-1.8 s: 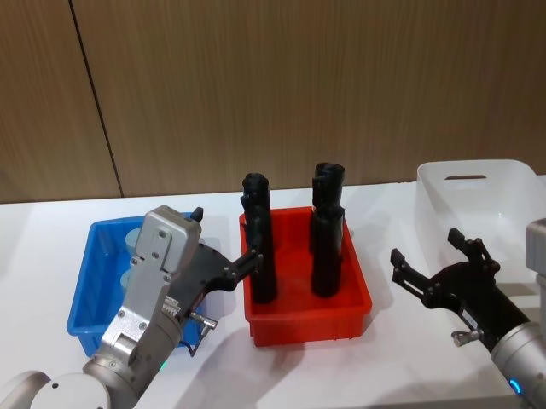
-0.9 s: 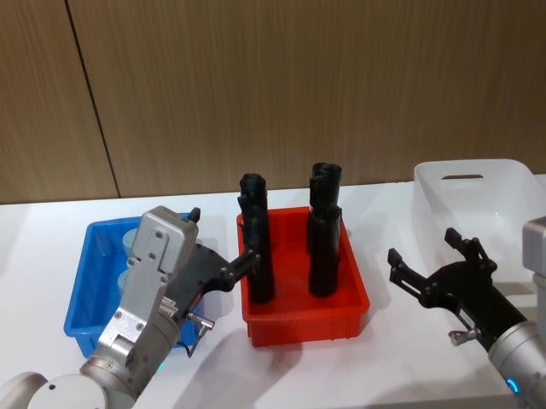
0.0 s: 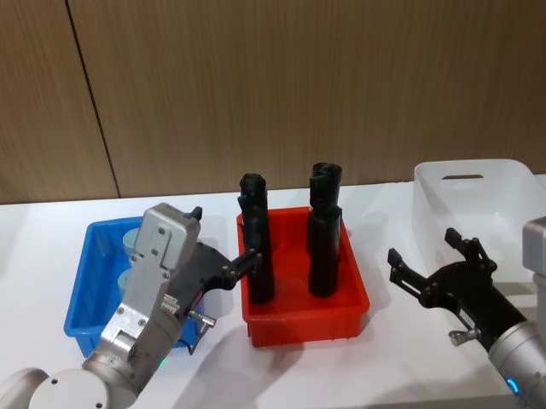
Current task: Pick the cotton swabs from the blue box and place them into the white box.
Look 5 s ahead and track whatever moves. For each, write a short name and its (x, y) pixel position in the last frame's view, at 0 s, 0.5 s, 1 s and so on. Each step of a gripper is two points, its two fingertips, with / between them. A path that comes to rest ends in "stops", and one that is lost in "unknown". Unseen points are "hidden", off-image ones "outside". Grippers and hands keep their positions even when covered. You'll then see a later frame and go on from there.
robot's left gripper: (198, 217)/(253, 242) (206, 214)/(259, 239) (200, 219)/(253, 239) (167, 236)/(222, 247) (127, 258)/(182, 263) (101, 273)/(157, 274) (96, 275)/(149, 277) (103, 272)/(154, 275) (116, 273)/(165, 277) (124, 277)/(171, 281) (126, 280)/(158, 283)

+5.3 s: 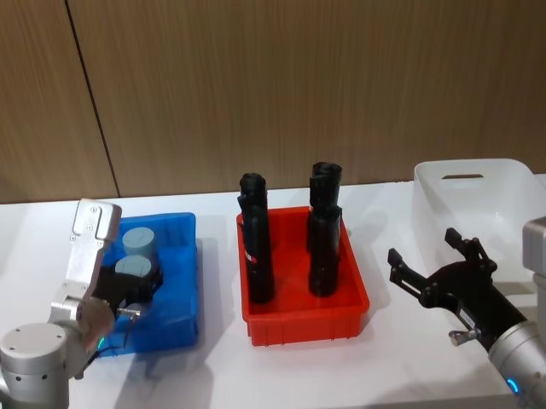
cotton swab jar with blue lid: (136, 285) (150, 253) (190, 221) (239, 201) (270, 193) (299, 186) (326, 179) (337, 177) stops
robot's left gripper: (120, 268)/(153, 273) (135, 231)/(170, 241) (172, 199)/(207, 212) (227, 174)/(261, 191) (258, 167)/(291, 184) (287, 160)/(318, 176) (316, 153)/(346, 170) (327, 150)/(356, 168) stops
robot's right gripper: (392, 252)/(447, 232) (392, 252)/(447, 232) (392, 252)/(447, 232) (392, 252)/(447, 232) (392, 252)/(447, 232) (392, 252)/(447, 232) (392, 252)/(447, 232) (387, 253)/(442, 231) (371, 251)/(424, 223) (360, 239)/(411, 208) (347, 231)/(395, 199)

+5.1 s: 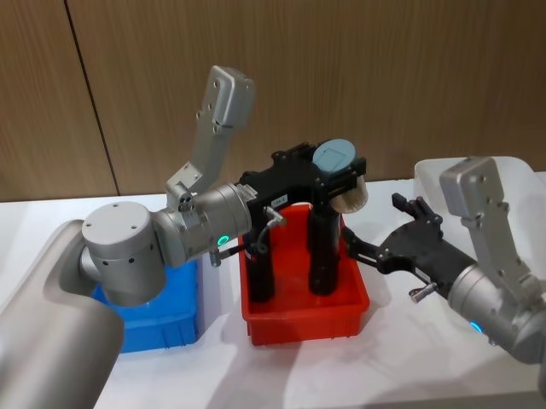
cotton swab jar with blue lid: (340, 176) (340, 176) (340, 176) (343, 176) (341, 176) (340, 175) (338, 174) (364, 185) (407, 189) (449, 189) (485, 190)
robot's right gripper: (344, 230)/(392, 198) (331, 223)/(378, 191) (324, 215)/(370, 183) (324, 208)/(359, 183) (324, 203)/(353, 183) (321, 199)/(350, 179) (324, 202)/(353, 182) (349, 214)/(378, 196) (391, 212)/(420, 198) (433, 209)/(464, 197) (468, 210)/(499, 200)

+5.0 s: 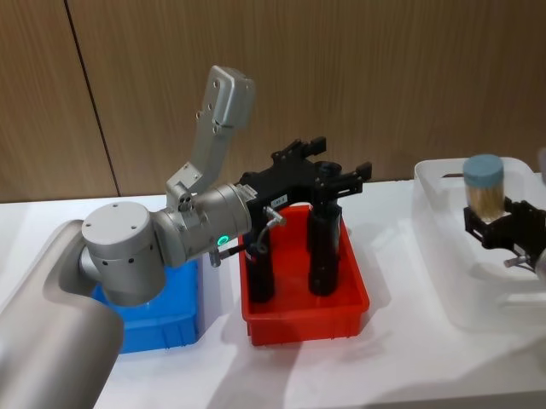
cotton swab jar with blue lid: (485, 190) (505, 193) (500, 245) (506, 243) stops
robot's left gripper: (323, 146)/(366, 172) (323, 146)/(366, 172) (323, 146)/(366, 172) (323, 146)/(366, 172) (319, 149)/(362, 175) (280, 172)/(326, 198) (243, 192)/(293, 219) (209, 211)/(263, 237) (197, 217)/(252, 243) stops
robot's right gripper: (468, 210)/(499, 200) (489, 215)/(521, 206) (488, 218)/(538, 205) (492, 214)/(543, 202) (489, 214)/(541, 202) (456, 225)/(508, 210) (421, 239)/(474, 221) (394, 251)/(448, 231) (392, 252)/(447, 232) (392, 252)/(447, 232) (384, 252)/(436, 230)

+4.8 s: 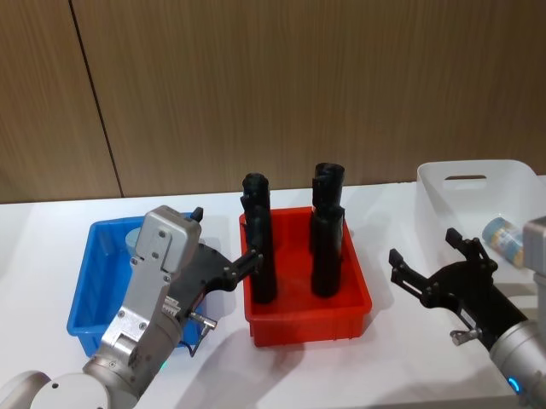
robot's right gripper: (390, 252)/(445, 231) (372, 249)/(420, 225) (356, 238)/(397, 215) (344, 233)/(378, 211) (324, 235)/(353, 212) (312, 234)/(339, 210) (307, 231)/(333, 206) (310, 228)/(337, 204) (311, 226)/(339, 202) (302, 229)/(327, 205) (301, 227)/(316, 212)

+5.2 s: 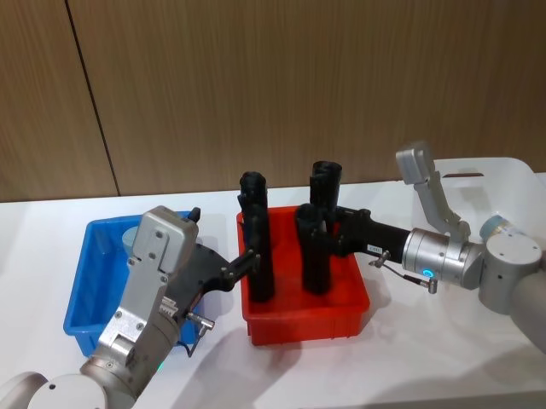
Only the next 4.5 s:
black garbage bag roll: (313, 249) (325, 213) (338, 177) (379, 145) (434, 137) (491, 135) (531, 164) (542, 179) (514, 238) (485, 273)
robot's right gripper: (302, 225)/(316, 211) (314, 191)/(326, 180) (341, 144)/(354, 136) (384, 109)/(398, 103) (437, 91)/(453, 87) (493, 97)/(511, 94) (532, 124)/outside (544, 137)/outside (544, 143)/outside outside

